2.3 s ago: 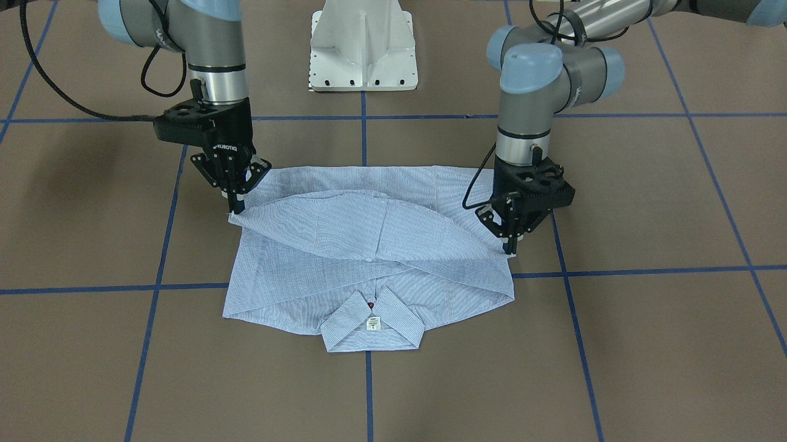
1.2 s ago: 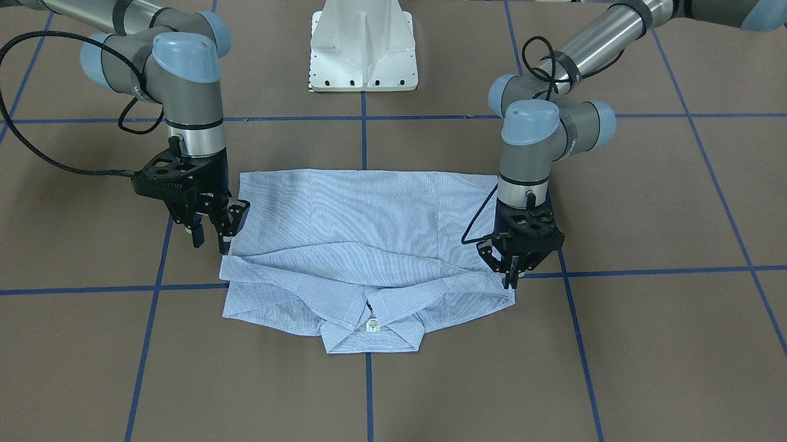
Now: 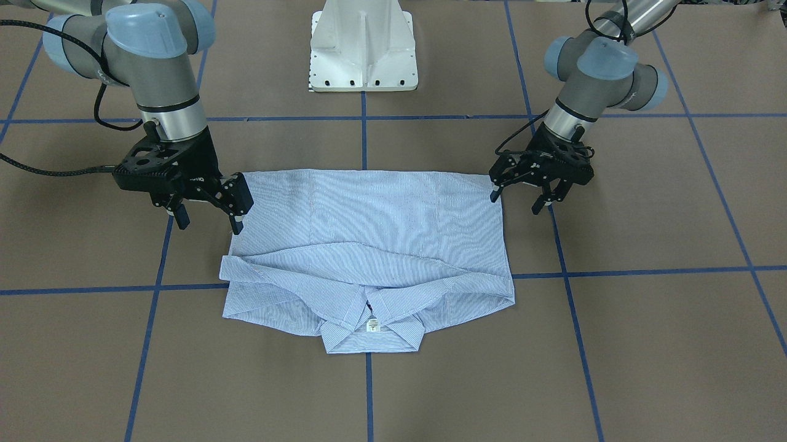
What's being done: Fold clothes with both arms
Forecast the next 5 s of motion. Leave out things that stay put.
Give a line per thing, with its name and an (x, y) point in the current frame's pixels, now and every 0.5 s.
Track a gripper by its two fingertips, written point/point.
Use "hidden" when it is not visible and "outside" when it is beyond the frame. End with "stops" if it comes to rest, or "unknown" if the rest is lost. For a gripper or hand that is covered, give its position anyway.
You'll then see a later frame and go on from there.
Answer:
light blue striped shirt: (369, 255) (369, 255) (369, 255) (375, 254) (387, 254) (412, 276) (436, 298) (444, 304) stops
robot's left gripper: (531, 213)/(493, 201) (504, 198)/(473, 189) (495, 193)/(473, 187) (498, 187)/(495, 186) (526, 197)/(526, 197) (583, 303)/(583, 303) (569, 392)/(569, 392) (578, 378)/(543, 371) (590, 340)/(539, 329) (586, 335)/(536, 325) (584, 334)/(535, 324)
robot's right gripper: (237, 232)/(188, 227) (237, 232)/(187, 227) (237, 232)/(187, 227) (237, 231)/(188, 227) (239, 230)/(190, 226) (245, 228)/(196, 224) (262, 218)/(214, 214) (308, 199)/(264, 194) (339, 190)/(304, 181) (347, 199)/(324, 190) (344, 201)/(326, 193)

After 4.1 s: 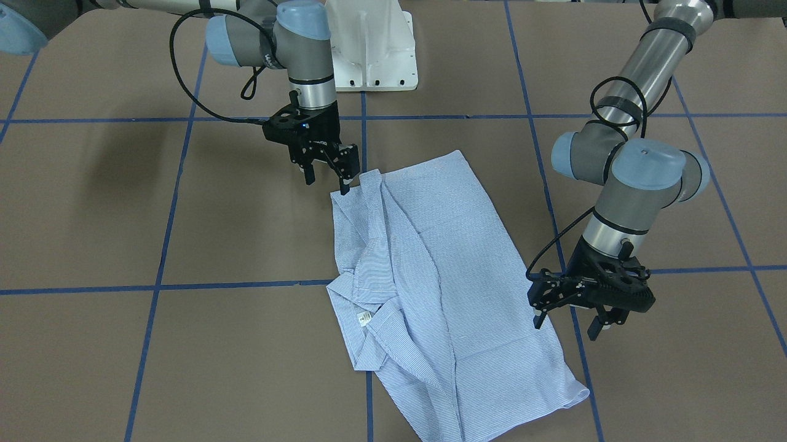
light blue striped shirt: (444, 304) (444, 304) (444, 304) (444, 304) (444, 304) (443, 304) (425, 289) (402, 265) (386, 248) stops
robot's left gripper: (588, 338)/(538, 327) (585, 334)/(536, 325) (584, 334)/(534, 324) (584, 334)/(534, 324) (584, 334)/(535, 324) (583, 334)/(534, 324) (582, 333)/(533, 323) (578, 331)/(529, 321) (576, 330)/(526, 320) (569, 324)/(521, 313) (581, 247)/(535, 231)
robot's right gripper: (344, 193)/(311, 184) (345, 200)/(326, 192) (343, 201)/(325, 193) (340, 202)/(324, 196) (341, 201)/(330, 196) (337, 197)/(337, 197) (311, 176)/(311, 176) (306, 136)/(305, 136) (310, 129)/(296, 127) (319, 144)/(275, 141) (327, 156)/(278, 155)

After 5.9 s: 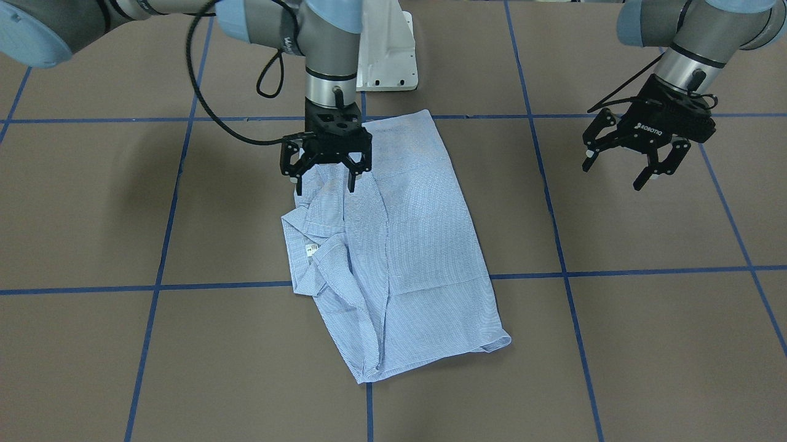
robot's right gripper: (350, 192)/(302, 195) (394, 214)/(354, 217) (405, 209)/(373, 214) (390, 205)/(361, 210) (387, 202)/(359, 206) (379, 203)/(351, 206) (365, 206)/(337, 208) (301, 227)/(268, 229) (246, 229)/(205, 234) (336, 224)/(295, 229) (373, 210)/(339, 213)

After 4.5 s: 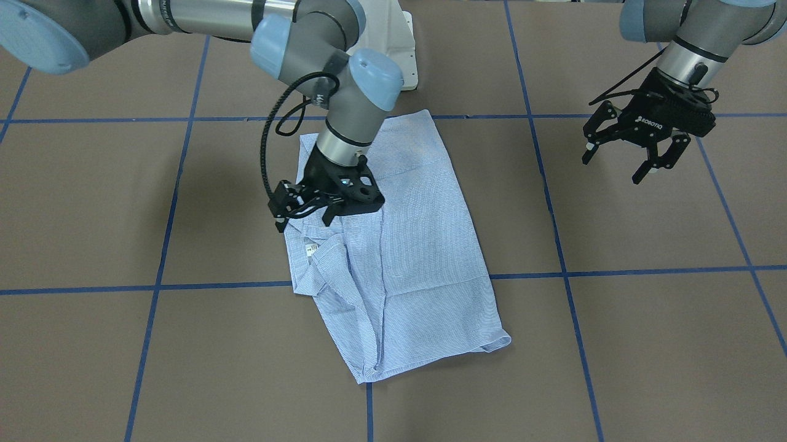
robot's left gripper: (632, 182)/(586, 164) (632, 182)/(586, 164) (632, 182)/(586, 164) (632, 182)/(586, 164) (632, 182)/(586, 164) (632, 182)/(585, 164) (632, 182)/(586, 164) (631, 182)/(585, 164) (631, 182)/(584, 164) (629, 180)/(583, 161) (606, 154)/(562, 136)
robot's right gripper: (340, 223)/(299, 228) (374, 209)/(341, 213) (376, 203)/(347, 206) (380, 202)/(352, 203) (380, 203)/(355, 202) (370, 204)/(364, 204) (369, 206)/(369, 206) (330, 217)/(330, 217) (284, 215)/(283, 215) (301, 227)/(269, 227) (296, 181)/(245, 186)

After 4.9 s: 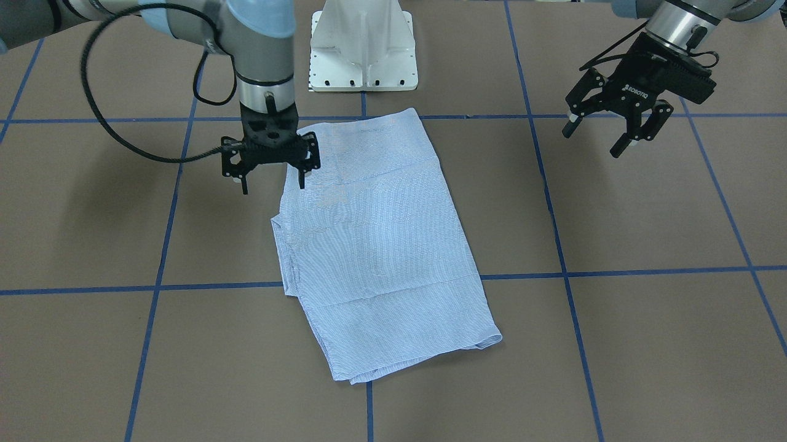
robot's left gripper: (611, 156)/(566, 138) (559, 136)/(522, 123) (505, 124)/(473, 119) (454, 121)/(424, 123) (439, 120)/(415, 124) (430, 119)/(414, 121) (421, 115)/(405, 118) (417, 119)/(403, 121) (415, 120)/(406, 122) stops
robot's right gripper: (300, 188)/(249, 193) (287, 161)/(239, 166) (283, 160)/(239, 164) (290, 160)/(246, 163) (292, 158)/(248, 162) (292, 159)/(248, 162) (293, 158)/(249, 161) (293, 157)/(250, 161) (296, 155)/(253, 159) (304, 150)/(266, 151) (315, 138)/(292, 133)

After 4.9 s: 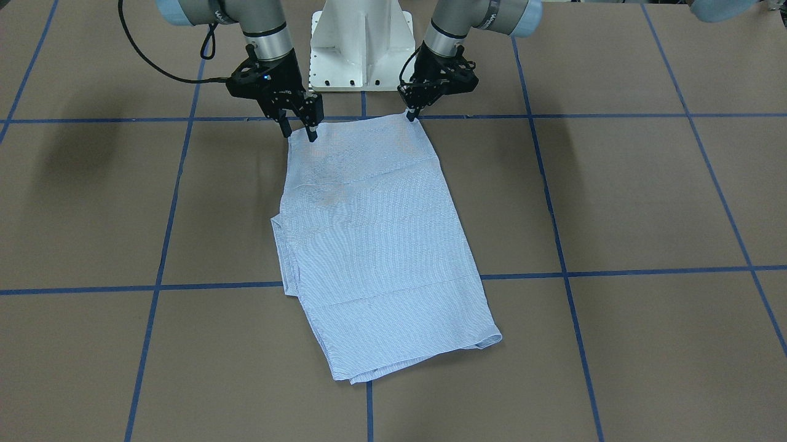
robot's right gripper: (314, 140)/(290, 136) (319, 132)/(298, 125) (325, 139)/(305, 131) (327, 138)/(306, 131) (327, 139)/(306, 131) (332, 139)/(314, 132) (332, 139)/(313, 132) (330, 139)/(314, 133) (331, 138)/(321, 134) (325, 140)/(322, 139) (323, 143)/(302, 134)

